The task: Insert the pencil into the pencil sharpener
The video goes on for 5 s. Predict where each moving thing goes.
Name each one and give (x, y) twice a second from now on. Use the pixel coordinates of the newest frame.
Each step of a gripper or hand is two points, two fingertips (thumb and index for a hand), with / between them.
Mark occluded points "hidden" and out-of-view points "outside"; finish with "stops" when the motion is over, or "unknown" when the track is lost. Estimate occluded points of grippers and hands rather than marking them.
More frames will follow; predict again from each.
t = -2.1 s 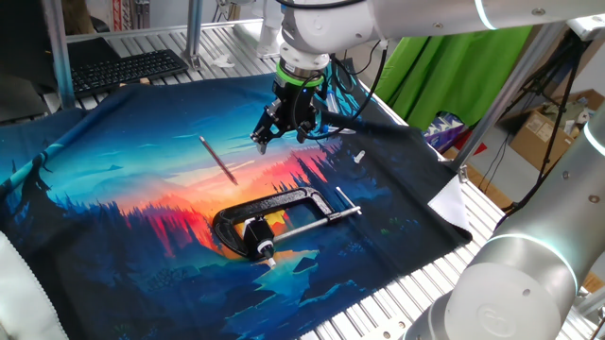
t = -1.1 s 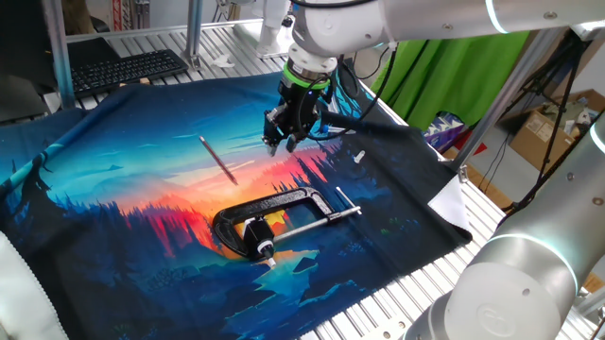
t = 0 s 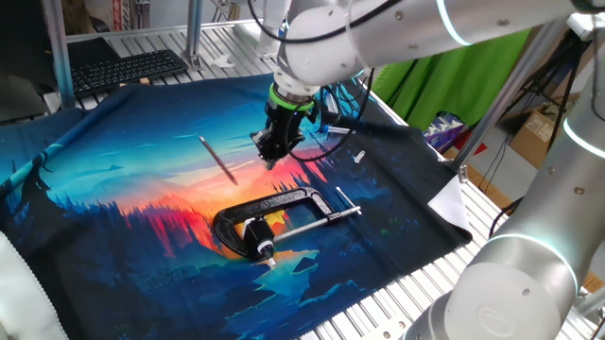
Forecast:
gripper: (267, 167)/(267, 167) (264, 175)/(264, 175) (263, 180)/(263, 180) (262, 183)/(262, 183) (259, 185)/(259, 185) stops

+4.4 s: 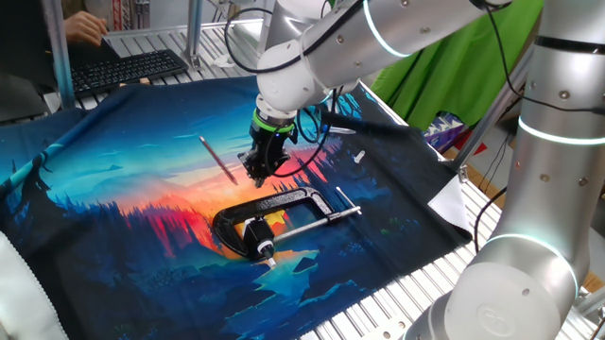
gripper: (257, 186)/(257, 186) (257, 186)/(257, 186) (251, 185)/(252, 185) (240, 183)/(247, 182) (233, 178)/(240, 176) (227, 174)/(234, 172) (225, 172)/(231, 170) (224, 173)/(230, 171) (225, 172)/(227, 171) (221, 171)/(223, 170) (219, 170)/(221, 170)

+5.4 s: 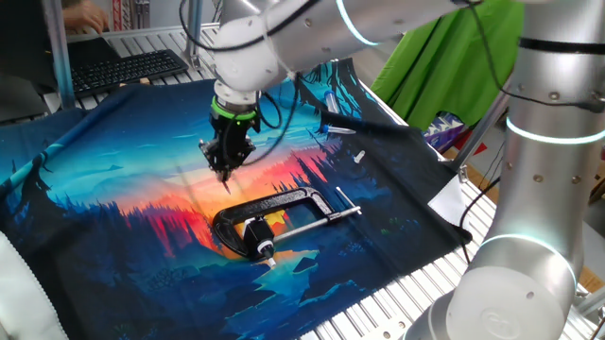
reddish-brown pencil: (216, 167) (216, 176) (220, 184) (220, 186) (223, 186) (227, 188) (230, 189) (234, 191) (236, 193) stops
human hand: (98, 32)/(106, 26) (95, 31)/(105, 25) (79, 36)/(90, 29) (75, 37)/(85, 30) stops
gripper: (221, 178)/(223, 178) (224, 192)/(226, 191) (228, 201)/(230, 200) (228, 202)/(231, 201) (231, 202)/(233, 201) (237, 202)/(239, 202) (242, 207)/(244, 206) (242, 207)/(244, 207) (242, 209)/(244, 208) (243, 210)/(245, 210) (244, 213)/(247, 213)

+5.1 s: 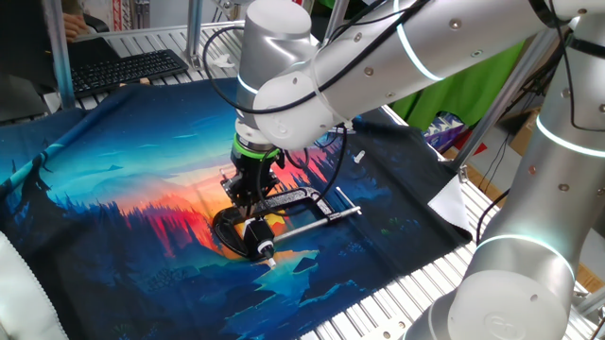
gripper: (244, 214)/(247, 213) (245, 216)/(248, 215) (247, 218)/(249, 217) (248, 220)/(250, 219) (248, 221)/(250, 221) (249, 223)/(251, 222) (249, 223)/(251, 222) (243, 224)/(257, 219) (234, 211)/(250, 206) (239, 192)/(247, 189) (250, 178)/(257, 176)

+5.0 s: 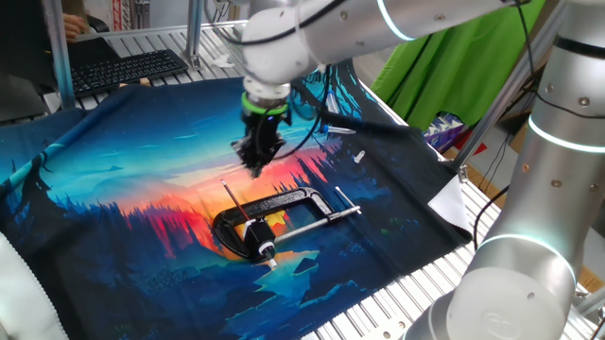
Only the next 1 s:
human hand: (75, 37)/(83, 30) (99, 43)/(110, 37) (130, 50)/(144, 46)
gripper: (254, 176)/(259, 174) (268, 169)/(268, 169) (271, 168)/(271, 168)

